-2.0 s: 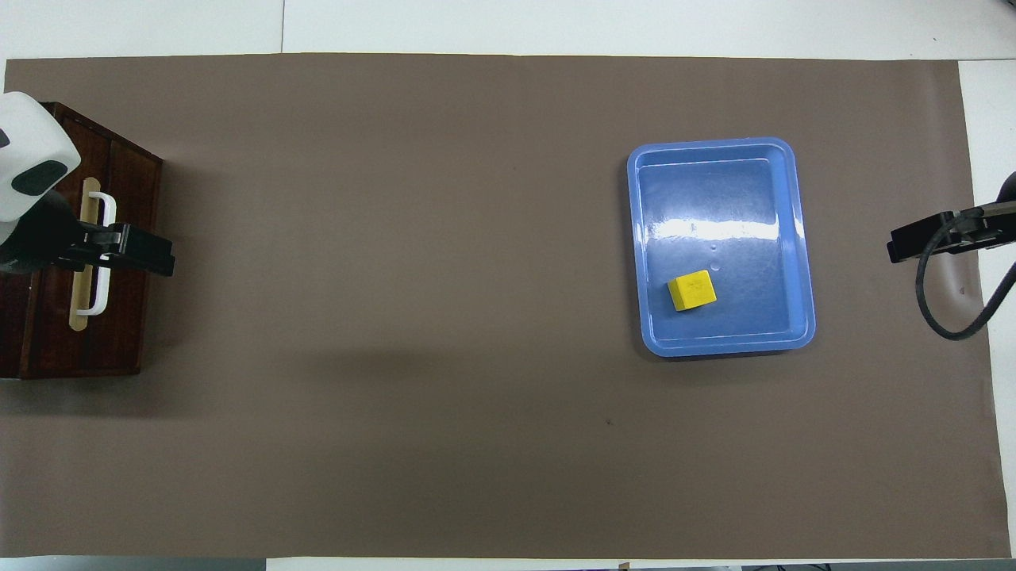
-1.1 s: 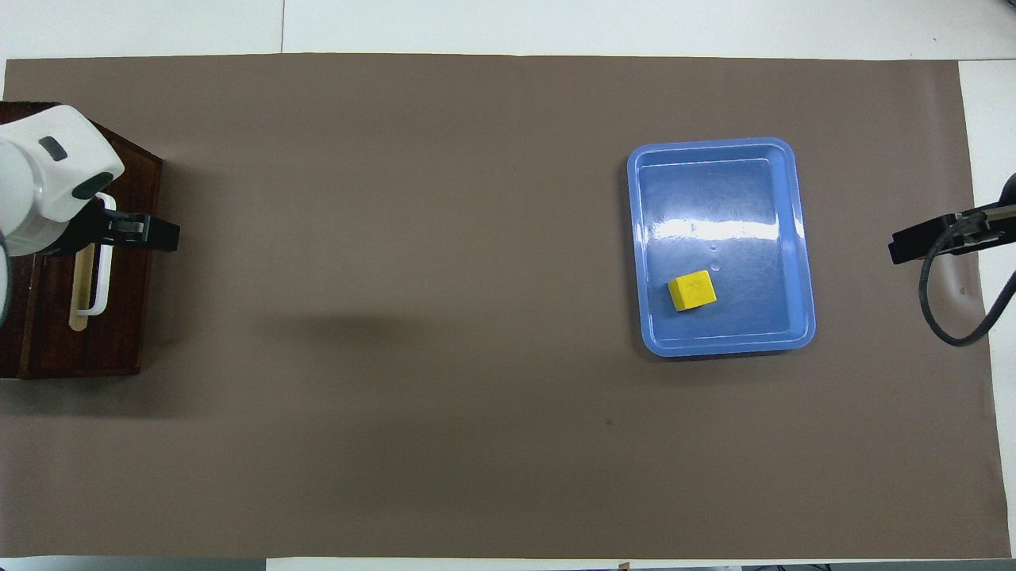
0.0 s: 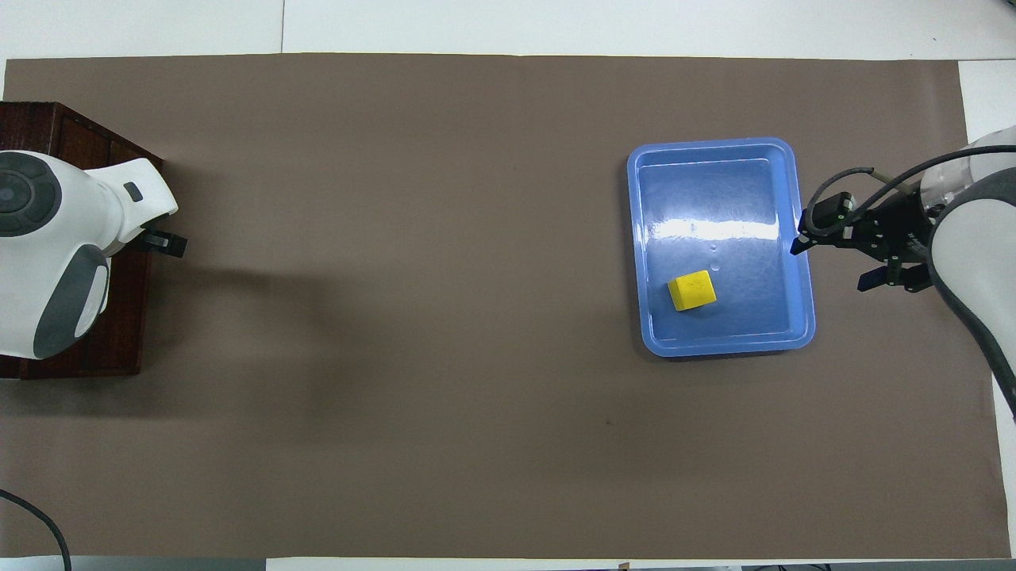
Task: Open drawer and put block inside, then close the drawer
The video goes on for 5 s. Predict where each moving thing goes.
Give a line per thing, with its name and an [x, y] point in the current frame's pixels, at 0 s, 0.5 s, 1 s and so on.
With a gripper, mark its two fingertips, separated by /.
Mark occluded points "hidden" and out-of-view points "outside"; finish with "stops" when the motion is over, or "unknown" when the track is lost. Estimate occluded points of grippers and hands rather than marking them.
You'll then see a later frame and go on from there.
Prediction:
yellow block: [692, 290] [692, 290] [692, 290] [692, 290] [692, 290] [692, 290] [692, 288] [662, 275] [588, 262] [517, 259] [479, 263]
wooden drawer with white handle: [48, 249] [85, 247] [116, 249] stops
robot's left gripper: [163, 242]/[91, 225] [230, 234]/[161, 223] [300, 241]/[233, 236] [286, 229]/[213, 234] [311, 223]/[249, 276] [338, 224]/[329, 302] [354, 220]/[358, 293] [356, 223]/[359, 295] [357, 223]/[363, 295] [392, 224]/[404, 292] [440, 235]/[456, 303]
robot's right gripper: [861, 280]/[798, 248] [784, 307]/[746, 256] [748, 310]/[719, 258] [722, 296]/[701, 242] [715, 309]/[693, 256] [712, 312]/[691, 262] [704, 303]/[691, 273] [699, 280]/[686, 248] [620, 264]/[606, 228] [522, 278]/[511, 238] [492, 280]/[484, 240]

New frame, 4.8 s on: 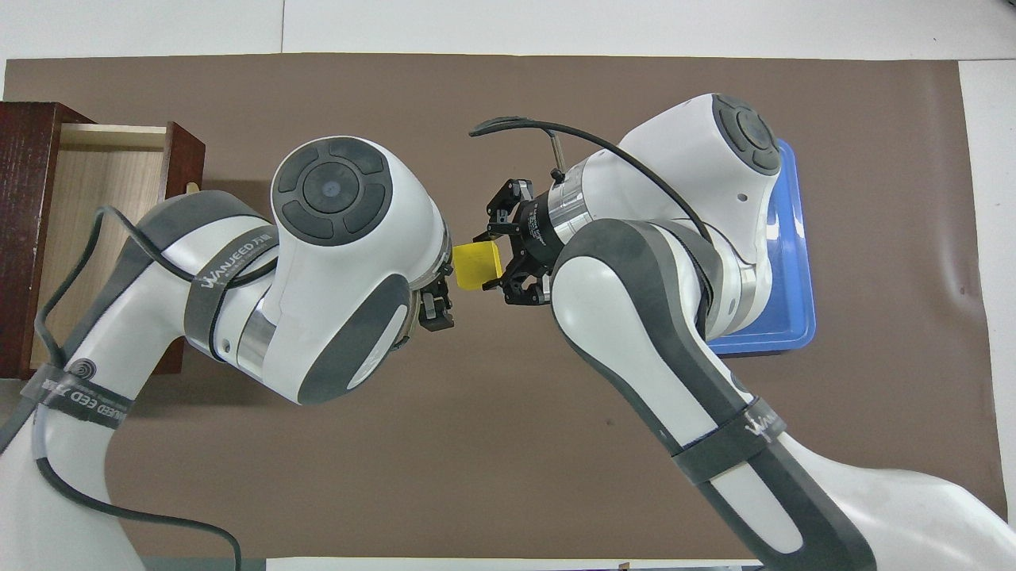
yellow block: [476, 265] [483, 260] [484, 254] [472, 253] [346, 236] [189, 229] [94, 255] [113, 290] [119, 292] [119, 292] hidden
wooden drawer with white handle: [116, 249] [116, 249] [116, 249] [116, 249] [116, 249] [116, 249] [116, 249] [116, 249] [116, 249] [116, 249] [88, 249]
robot's left gripper: [425, 232]/[441, 300] [447, 230]/[464, 297] [459, 237]/[473, 296] [462, 241]/[471, 281] [421, 237]/[428, 277] [160, 203]/[158, 249] [81, 230]/[74, 272] [107, 269]/[99, 307] [87, 229]/[81, 299] [228, 225]/[214, 290] [141, 216]/[133, 281]
robot's right gripper: [488, 283]/[480, 243] [491, 279]/[483, 239] [492, 275]/[484, 235] [493, 278]/[485, 238] [506, 281]/[495, 211] [512, 277]/[500, 206] [534, 268]/[523, 197] [608, 245]/[593, 174] [744, 252]/[697, 192] [904, 246]/[827, 223] [996, 258]/[907, 259]

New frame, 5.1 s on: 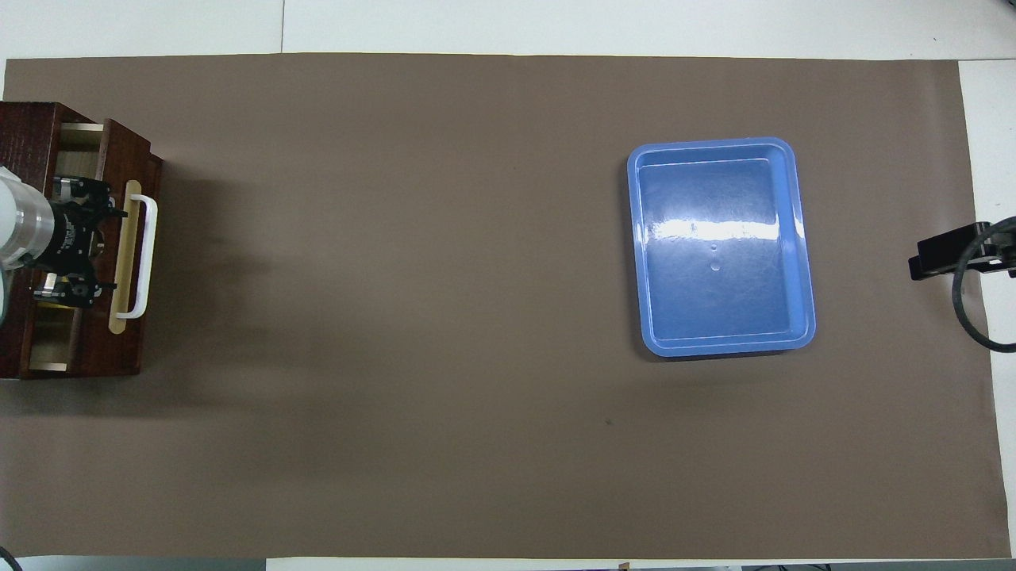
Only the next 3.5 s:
wooden drawer with white handle: [76, 249] [49, 249] stops
robot's left gripper: [118, 215]/[109, 281] [74, 223]/[60, 288] [80, 224]/[27, 288] [136, 279]/[49, 302] [169, 270]/[88, 281] [144, 272]/[58, 278] [143, 261]/[57, 266] [141, 260]/[55, 263]

